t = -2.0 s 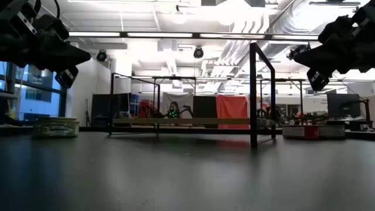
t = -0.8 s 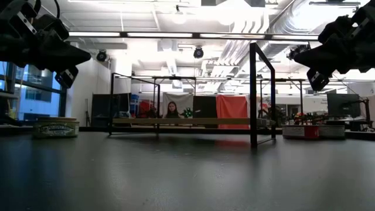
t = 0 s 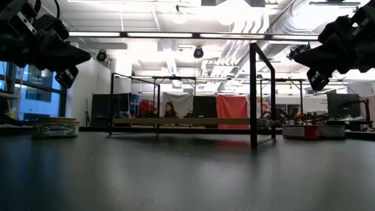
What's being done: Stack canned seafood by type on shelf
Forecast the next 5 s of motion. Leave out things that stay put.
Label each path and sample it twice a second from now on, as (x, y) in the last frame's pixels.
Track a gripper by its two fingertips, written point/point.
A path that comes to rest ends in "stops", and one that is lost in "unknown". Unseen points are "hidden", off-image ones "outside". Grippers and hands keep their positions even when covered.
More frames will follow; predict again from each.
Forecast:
green tuna can: (56, 130) (56, 130) (56, 130) (56, 130) (56, 130) (56, 130) (56, 130) (99, 132) (142, 135) (176, 137) (176, 137)
left gripper: (90, 56)/(89, 57) (90, 56)/(89, 57) outside outside outside (80, 71)/(81, 70) (61, 118)/(63, 117) (102, 80)/(104, 80) (143, 43)/(144, 42) (171, 19)/(172, 17) (151, 48)/(153, 46)
right gripper: (294, 58)/(295, 59) (294, 58)/(295, 59) (294, 58)/(295, 59) (294, 58)/(295, 59) (294, 58)/(295, 59) (294, 59)/(295, 60) (294, 59)/(295, 60) (292, 52)/(294, 53) (291, 46)/(292, 47) (289, 40)/(291, 42) outside

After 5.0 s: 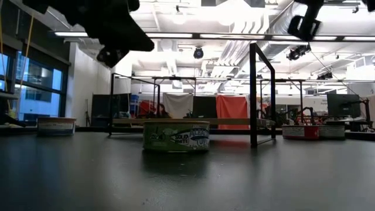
green tuna can: (176, 137) (176, 137) (176, 137) (168, 127) (159, 117) (169, 116) (183, 118) (194, 119) (164, 55) (200, 55) (212, 79)
left gripper: (151, 48)/(153, 46) (157, 98)/(159, 96) (159, 124)/(161, 121) (150, 124)/(152, 122) (141, 124)/(144, 122) (120, 104)/(122, 102) (96, 79)/(98, 77) (80, 62)/(82, 59) (83, 52)/(85, 50) (105, 53)/(107, 51) (109, 54)/(112, 52)
right gripper: outside (287, 95)/(283, 93) (230, 147)/(226, 145) (205, 118)/(201, 115) (181, 88)/(177, 85) (183, 84)/(173, 82) (191, 86)/(174, 86) (196, 101)/(178, 98) (162, 38)/(159, 36) (195, 44)/(197, 43) (205, 73)/(208, 70)

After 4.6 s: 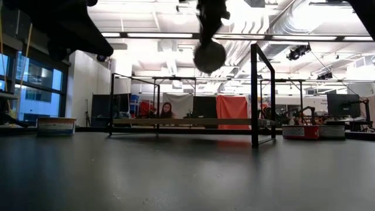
green tuna can: (210, 57) (213, 84) (214, 102) (212, 107) (210, 112) (210, 112) (216, 111) (225, 111) stops
left gripper: (110, 54)/(112, 52) (109, 54)/(111, 52) (108, 55)/(111, 52) (108, 55)/(110, 52) (107, 55)/(110, 52) (106, 55)/(108, 52) (107, 54)/(110, 52) (108, 54)/(110, 52) (115, 54)/(117, 52) (130, 54)/(132, 52) (137, 40)/(139, 38)
right gripper: (204, 49)/(206, 47) (205, 79)/(208, 75) (203, 95)/(206, 91) (197, 90)/(200, 87) (191, 85)/(193, 84) (211, 106)/(212, 105) (220, 104)/(222, 104) (225, 89)/(227, 88) (245, 67)/(246, 66) (313, 68)/(315, 67) (308, 111)/(309, 110)

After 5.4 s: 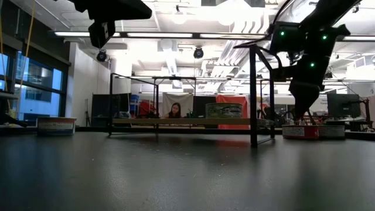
red seafood can: (301, 132) (301, 132) (304, 132) (308, 133) (314, 133) (332, 135) (340, 138) (281, 141) (155, 137) (160, 133) (156, 127)
left gripper: (149, 16)/(151, 13) (146, 14)/(148, 12) (146, 14)/(148, 12) (146, 14)/(148, 12) (146, 14)/(148, 11) (145, 11)/(146, 8) (126, 21)/(128, 19) (112, 50)/(114, 47) (122, 67)/(125, 63) (133, 112)/(136, 109) (130, 122)/(134, 119)
right gripper: (296, 118)/(298, 118) (299, 126)/(301, 125) (304, 126)/(306, 125) (307, 126)/(309, 125) (314, 126)/(316, 125) (333, 126)/(335, 125) (350, 125)/(352, 125) (289, 123)/(291, 122) (184, 69)/(180, 66) (208, 127)/(204, 124) (202, 126)/(197, 123)

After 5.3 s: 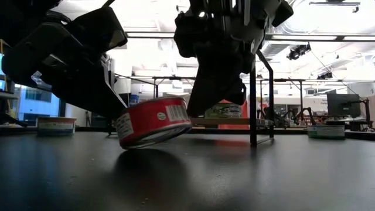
red seafood can: (153, 123) (137, 112) (125, 114) (108, 114) (112, 114) (116, 114) (115, 114) (117, 113) (129, 109) (141, 104) (147, 104)
left gripper: (127, 122)/(130, 119) (121, 121)/(124, 118) (106, 110)/(110, 107) (97, 72)/(101, 70) (97, 57)/(94, 55) (96, 60)/(82, 55) (104, 88)/(81, 83) (115, 100)/(91, 99) (127, 101)/(111, 96) (139, 101)/(131, 94) (144, 104)/(143, 95)
right gripper: (193, 117)/(189, 114) (160, 85)/(156, 80) (145, 80)/(142, 75) (169, 52)/(165, 48) (226, 63)/(223, 59) (270, 71)/(268, 68) (269, 72)/(267, 69) (268, 67)/(265, 64) (260, 42)/(259, 39) (253, 17)/(252, 15) (250, 3)/(249, 1)

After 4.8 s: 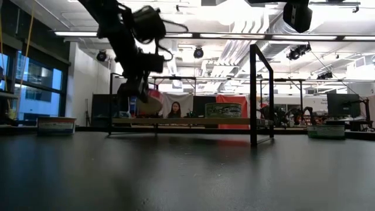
red seafood can: (149, 101) (145, 107) (144, 113) stops
blue salmon can: hidden hidden hidden hidden hidden hidden hidden (129, 131) (136, 132) (142, 132) (145, 132)
left gripper: (146, 102)/(144, 92) (140, 107)/(143, 98) (142, 104)/(146, 96) outside outside outside outside (132, 112)/(136, 110) (123, 114)/(126, 111) (113, 116)/(117, 113) (120, 108)/(124, 105)
right gripper: (249, 2)/(248, 1) (251, 3)/(250, 1) (253, 1)/(252, 0) (250, 9)/(249, 7) (247, 17)/(246, 15) (251, 13)/(250, 10) outside outside outside (200, 134)/(196, 131) (190, 130)/(186, 125)

